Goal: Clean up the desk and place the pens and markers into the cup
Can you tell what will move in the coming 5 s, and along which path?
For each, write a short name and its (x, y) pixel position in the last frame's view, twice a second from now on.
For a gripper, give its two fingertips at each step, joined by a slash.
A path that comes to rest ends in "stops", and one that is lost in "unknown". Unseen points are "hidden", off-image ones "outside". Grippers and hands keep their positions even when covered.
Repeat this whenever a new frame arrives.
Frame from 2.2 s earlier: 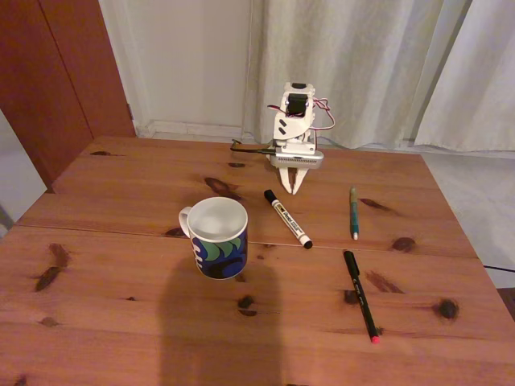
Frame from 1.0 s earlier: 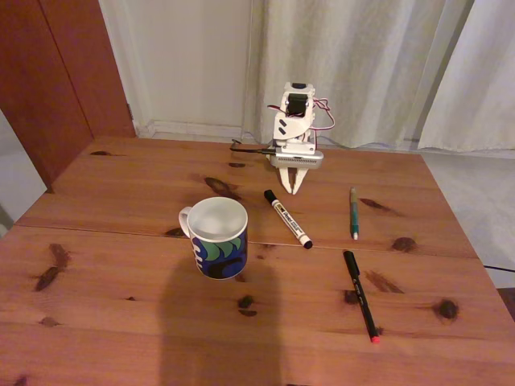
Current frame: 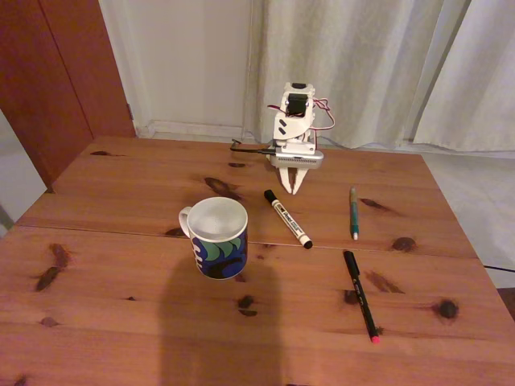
gripper: (291, 193)/(291, 193) (291, 193)/(291, 193) (291, 193)/(291, 193) (291, 192)/(291, 192) (294, 183)/(294, 183) (293, 199)/(293, 199) (288, 226)/(288, 226) (292, 216)/(292, 216) (294, 211)/(294, 211) (294, 212)/(282, 214) (294, 206)/(282, 209)

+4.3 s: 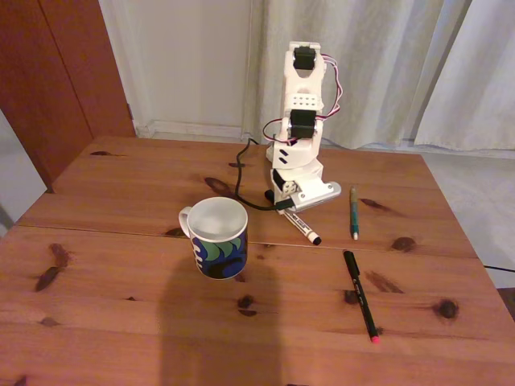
white marker with black cap: (293, 217) (294, 217) (294, 216) (290, 221) (280, 227) (274, 206) (267, 185) (238, 153) (226, 171) (211, 196) (209, 211)
gripper: (294, 212)/(286, 213) (294, 208)/(282, 210) (293, 212)/(282, 214) (293, 215)/(290, 216) (279, 232)/(275, 231) (278, 218)/(273, 217) (266, 197)/(261, 196) (232, 173)/(227, 171) (227, 190)/(221, 188) (218, 213)/(213, 211) (212, 216)/(199, 210)

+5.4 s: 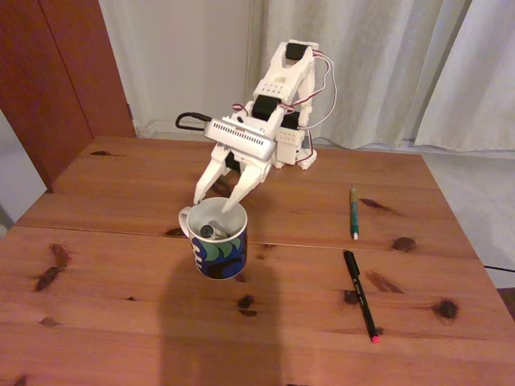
teal pen: (354, 213) (354, 213) (354, 213) (354, 213) (354, 213) (354, 213) (354, 213) (354, 213) (354, 213) (354, 213) (340, 213)
gripper: (219, 214)/(203, 208) (261, 214)/(252, 212) (274, 215)/(267, 213) (323, 208)/(316, 208) (354, 207)/(347, 207) (365, 208)/(358, 209) (365, 209)/(352, 209) (362, 212)/(350, 212) (362, 210)/(350, 210) (359, 210)/(347, 209) (353, 209)/(341, 208)

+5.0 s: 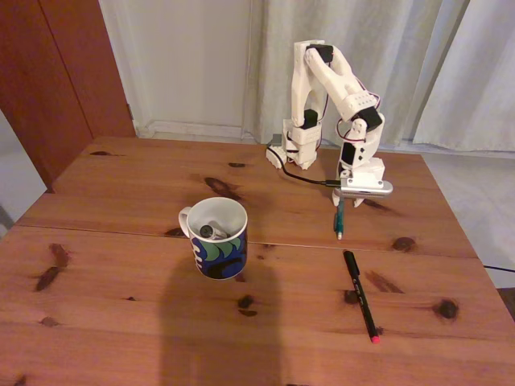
teal pen: (340, 213) (338, 213) (337, 212) (344, 213) (331, 216) (280, 175) (238, 155) (207, 165) (201, 182) (201, 224) (201, 233)
gripper: (353, 209)/(341, 208) (351, 210)/(339, 209) (347, 216)/(336, 215) (344, 216)/(342, 216) (333, 219)/(331, 219) (298, 180)/(295, 180) (225, 147)/(222, 147) (202, 164)/(199, 164) (200, 175)/(196, 175) (204, 185)/(197, 184) (274, 217)/(267, 216)

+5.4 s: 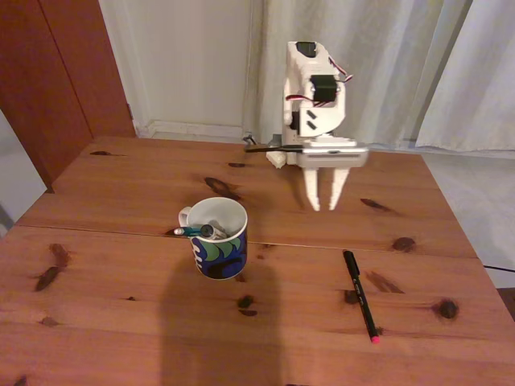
black pen with pink end: (361, 296) (361, 296) (361, 296) (362, 296) (361, 297) (351, 301) (312, 292) (284, 245) (236, 190) (197, 178) (189, 200)
gripper: (327, 213)/(319, 213) (355, 231)/(348, 232) (364, 258)/(356, 259) (365, 276)/(358, 276) (363, 283)/(357, 283) (350, 286)/(347, 286) (318, 293)/(315, 293) (290, 243)/(286, 243) (244, 200)/(241, 200) (190, 173)/(188, 173) (200, 194)/(195, 193)

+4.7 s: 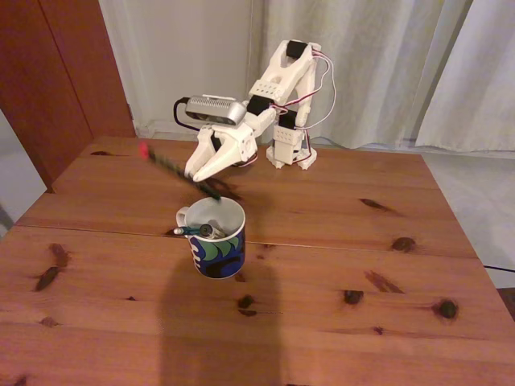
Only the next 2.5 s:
black pen with pink end: (181, 173) (194, 219) stops
gripper: (190, 179)/(187, 178) (199, 194)/(195, 192) (260, 203)/(260, 203) (297, 201)/(297, 201) (305, 194)/(305, 194) (305, 193)/(305, 193)

